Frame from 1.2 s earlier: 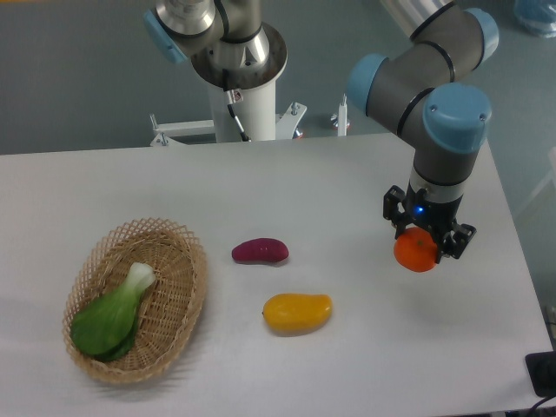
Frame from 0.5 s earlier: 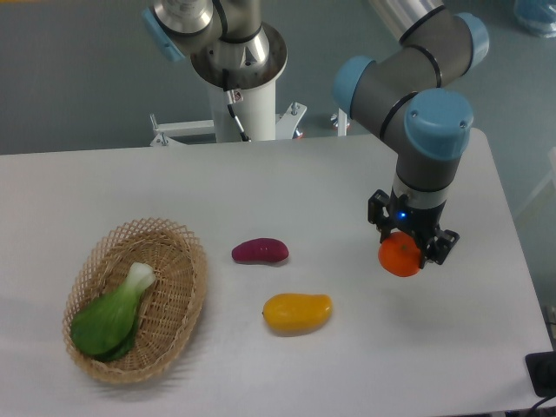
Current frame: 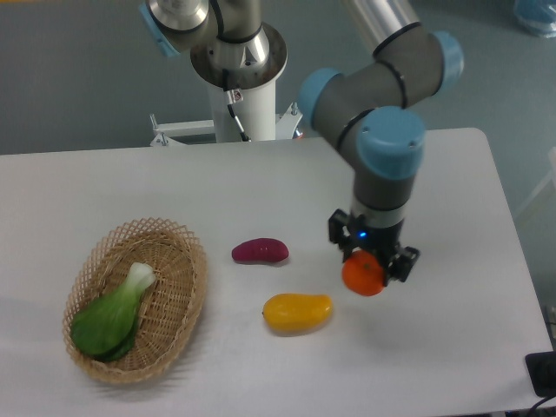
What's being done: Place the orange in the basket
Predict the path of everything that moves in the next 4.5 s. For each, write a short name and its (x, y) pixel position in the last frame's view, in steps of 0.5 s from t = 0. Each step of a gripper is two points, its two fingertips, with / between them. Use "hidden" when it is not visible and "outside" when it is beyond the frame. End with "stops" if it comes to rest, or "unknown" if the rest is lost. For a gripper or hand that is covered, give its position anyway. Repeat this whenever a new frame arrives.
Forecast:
orange: (364, 274) (284, 295) (215, 290) (176, 299) (162, 322) (142, 344) stops
gripper: (384, 279)/(349, 260) (310, 303)/(277, 283) (218, 305)/(192, 281) (186, 308)/(164, 283) (171, 322)/(146, 296) (159, 306)/(127, 279) (195, 305)/(158, 281) (348, 297)/(300, 279) (412, 289)/(364, 265) (448, 282)/(402, 252)

